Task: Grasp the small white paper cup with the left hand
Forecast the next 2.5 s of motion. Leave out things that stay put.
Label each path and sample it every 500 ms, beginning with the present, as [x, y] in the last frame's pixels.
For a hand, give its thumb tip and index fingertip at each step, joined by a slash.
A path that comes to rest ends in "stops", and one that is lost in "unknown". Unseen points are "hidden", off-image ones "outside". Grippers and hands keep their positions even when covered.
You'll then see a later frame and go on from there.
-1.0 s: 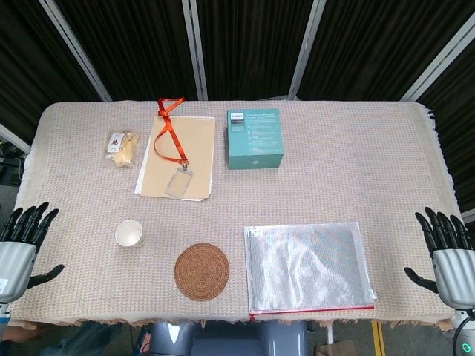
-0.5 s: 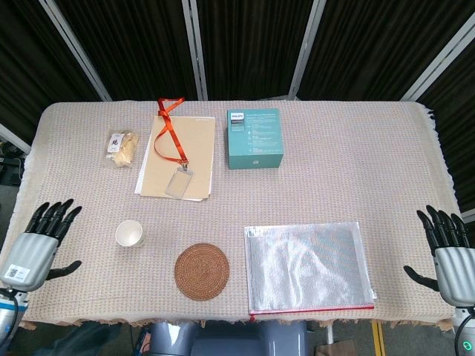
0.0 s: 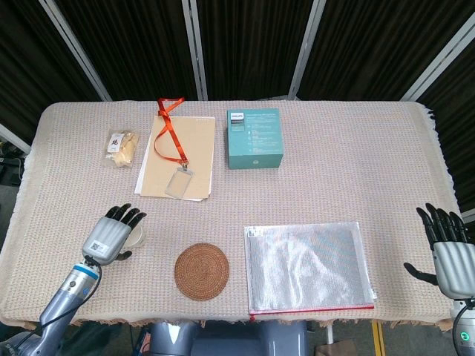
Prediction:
small white paper cup: [130, 234] [130, 234] [131, 236] [139, 242] [173, 261] [190, 268]
left robot hand: [131, 253]/[146, 214] [135, 248]/[146, 217] [136, 249]/[145, 220] [143, 255]/[151, 226] [174, 276]/[186, 246] [192, 283]/[206, 253]
right robot hand: [405, 264]/[417, 208] [406, 264]/[419, 208] [406, 263]/[420, 208] [407, 263]/[422, 207] [409, 262]/[424, 207] [410, 262]/[427, 205]

